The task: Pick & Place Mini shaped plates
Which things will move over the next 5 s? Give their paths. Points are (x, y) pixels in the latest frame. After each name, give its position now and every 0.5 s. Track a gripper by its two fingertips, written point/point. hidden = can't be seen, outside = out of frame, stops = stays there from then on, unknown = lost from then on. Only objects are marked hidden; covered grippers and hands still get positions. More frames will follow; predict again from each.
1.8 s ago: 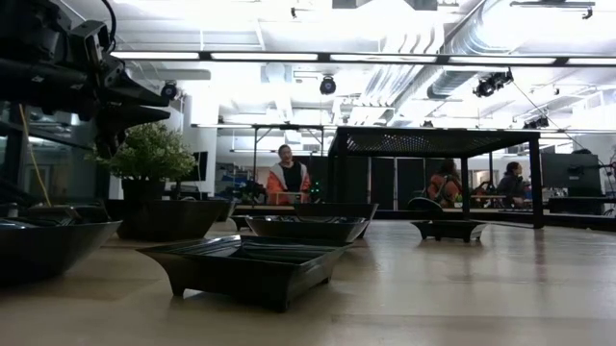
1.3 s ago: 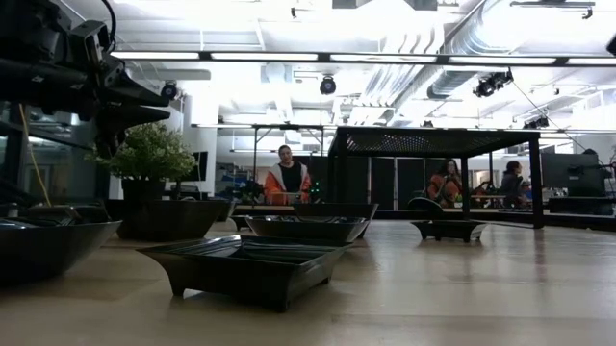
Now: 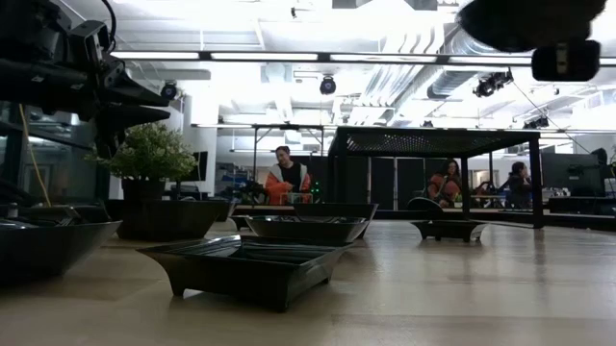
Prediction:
black oval mini plate: (506, 21) (460, 44) (445, 81) (451, 112) (453, 122) (454, 126) (452, 126) (456, 127) (454, 130) hidden hidden
robot's right gripper: (519, 50)/(519, 50) (470, 54)/(470, 54) (457, 80)/(457, 80) (462, 110)/(462, 110) (465, 117)/(465, 117) (461, 124)/(461, 124) (459, 125)/(459, 125) (462, 128)/(462, 128) (460, 129)/(460, 129) (459, 128)/(463, 129) (457, 118)/(462, 120)

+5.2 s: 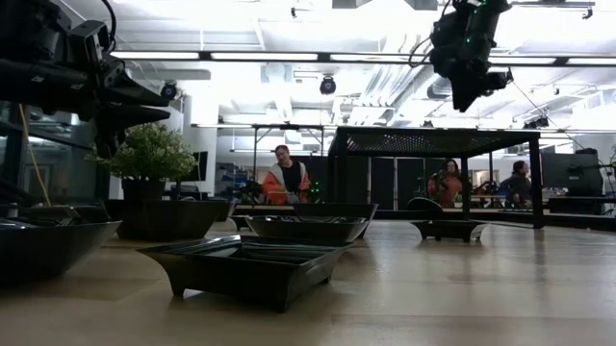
robot's right gripper: (457, 110)/(462, 112) (473, 70)/(476, 74) (531, 70)/(529, 77) (553, 103)/(552, 112) (502, 179)/(508, 184) (471, 215)/(476, 217) (467, 226)/(471, 228) (469, 215)/(473, 218) (464, 215)/(471, 218) (463, 227)/(469, 229) (467, 229)/(470, 231)

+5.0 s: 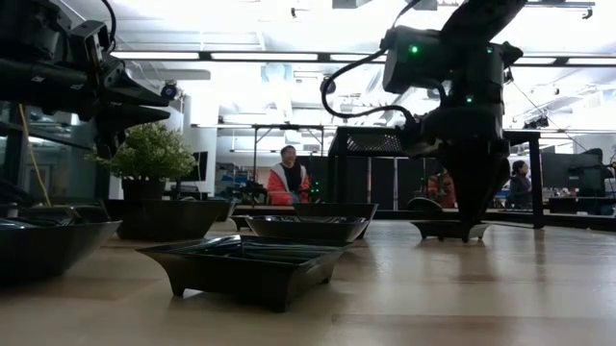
black footed square mini plate: (450, 230) (449, 230) (430, 133) (399, 72) (386, 84) (374, 95) (367, 111) (368, 121) (368, 127) stops
robot's right gripper: (467, 229)/(470, 231) (468, 216)/(468, 216) (445, 125)/(445, 125) (418, 72)/(418, 72) (404, 76)/(404, 76) (378, 95)/(378, 95) (378, 111)/(378, 111) (379, 119)/(379, 119) (379, 124)/(379, 124) stops

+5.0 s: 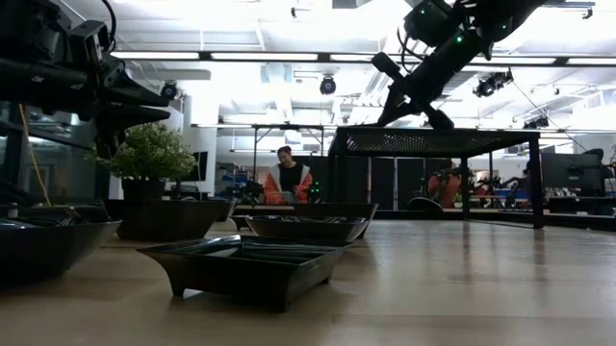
robot's right gripper: (377, 127)/(377, 127) (375, 125)/(376, 125) (376, 126)/(376, 126) (376, 126)/(376, 126) (374, 123)/(379, 129) (371, 113)/(378, 122) (367, 88)/(373, 98) (409, 55)/(416, 68) (481, 52)/(486, 67) (577, 31)/(566, 53) outside

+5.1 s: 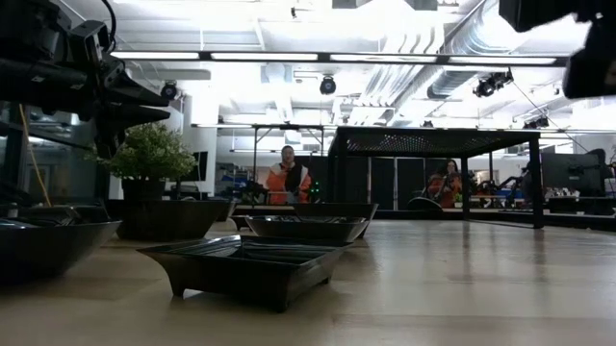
black deep mini dish: hidden hidden hidden hidden hidden hidden hidden hidden (595, 79) (514, 69) (456, 69)
robot's right gripper: outside outside outside outside outside outside outside outside outside (508, 64)/(508, 64) (485, 73)/(485, 73)

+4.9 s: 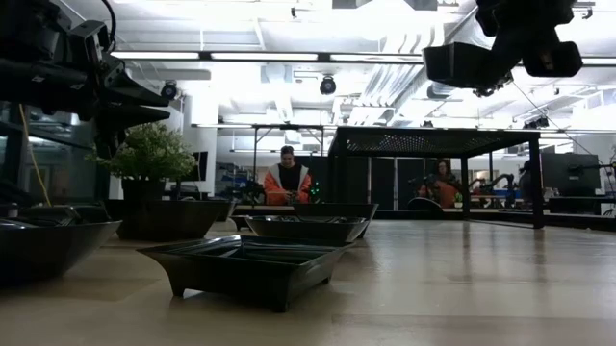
black deep mini dish: (461, 65) (438, 85) (412, 106) (415, 114) (415, 119) stops
robot's right gripper: (488, 73)/(488, 73) (460, 88)/(460, 88) (432, 104)/(432, 104) (437, 114)/(437, 114) (434, 118)/(434, 118) (428, 115)/(434, 119) (432, 85)/(439, 92) (447, 46)/(449, 55) (473, 23)/(471, 32) (472, 24)/(471, 33) (478, 23)/(476, 33)

